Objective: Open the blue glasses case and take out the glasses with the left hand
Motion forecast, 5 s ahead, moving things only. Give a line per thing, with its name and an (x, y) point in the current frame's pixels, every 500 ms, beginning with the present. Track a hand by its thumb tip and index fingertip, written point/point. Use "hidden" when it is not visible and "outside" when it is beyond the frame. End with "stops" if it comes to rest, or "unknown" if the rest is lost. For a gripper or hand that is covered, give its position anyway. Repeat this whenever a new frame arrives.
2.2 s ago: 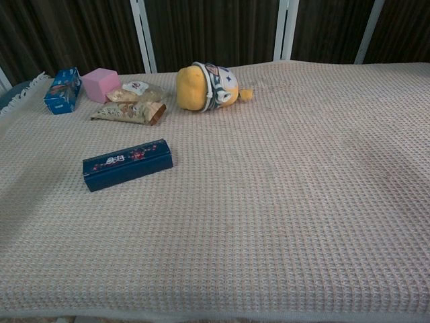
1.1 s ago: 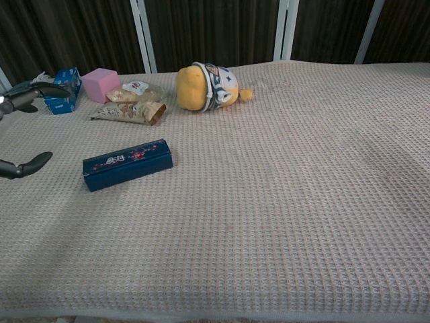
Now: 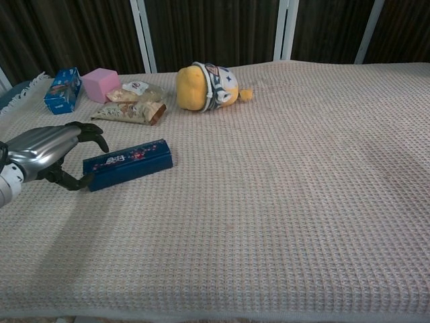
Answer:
left robot hand: (92, 176)/(107, 151) (92, 176)/(105, 156) (92, 176)/(103, 157) (91, 174)/(102, 159) (92, 171)/(101, 159) (92, 160)/(98, 154) (87, 145)/(93, 131) (80, 123)/(80, 93) (89, 132)/(107, 108) (93, 157)/(117, 141) (89, 176)/(112, 166)

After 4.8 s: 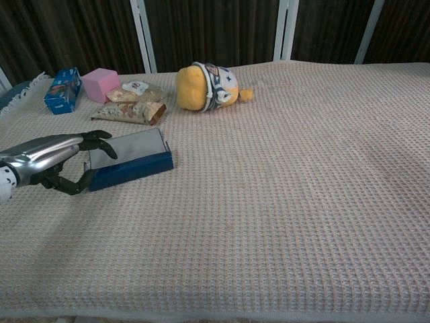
blue glasses case: (128, 160) (121, 170) (107, 199) (107, 207) (111, 220) (125, 229) (143, 226) (153, 222) (158, 219) stops
wire-frame glasses: hidden hidden hidden (133, 205) (135, 210) (144, 210) (156, 206) (158, 201) stops
left robot hand: (93, 171)/(116, 158) (83, 184)/(105, 177) (77, 215)/(104, 211) (86, 232)/(112, 226) (106, 244)/(133, 237) (137, 238)/(164, 231) (164, 215)/(189, 211) (169, 197)/(192, 191) (161, 187)/(185, 148) (138, 184)/(157, 162) (142, 188)/(157, 173)

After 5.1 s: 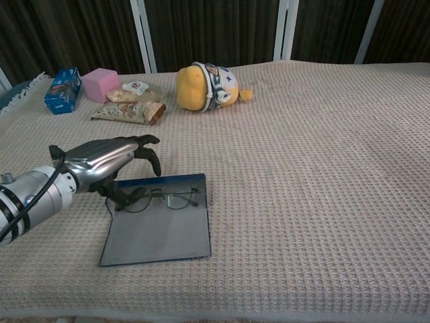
blue glasses case: (158, 219) (158, 219) (157, 220) (153, 219) (152, 202) (147, 184) (140, 176) (136, 174) (130, 159) (123, 144) (124, 150)
wire-frame glasses: (157, 198) (157, 198) (157, 199) (155, 199) (160, 183) (158, 167) (151, 162) (145, 179) (160, 215) stops
left robot hand: (144, 189)/(159, 175) (145, 188)/(157, 177) (145, 188)/(156, 179) (146, 186)/(155, 178) (148, 168)/(158, 159) (146, 150)/(155, 141) (139, 144)/(147, 134) (131, 142)/(138, 132) (125, 128)/(130, 120) (116, 121)/(121, 106) (85, 135)/(94, 100)

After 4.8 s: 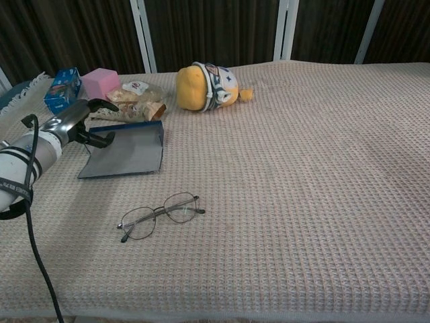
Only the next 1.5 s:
left robot hand: (112, 134)/(118, 110) (44, 137)/(58, 85) (3, 139)/(22, 70) outside

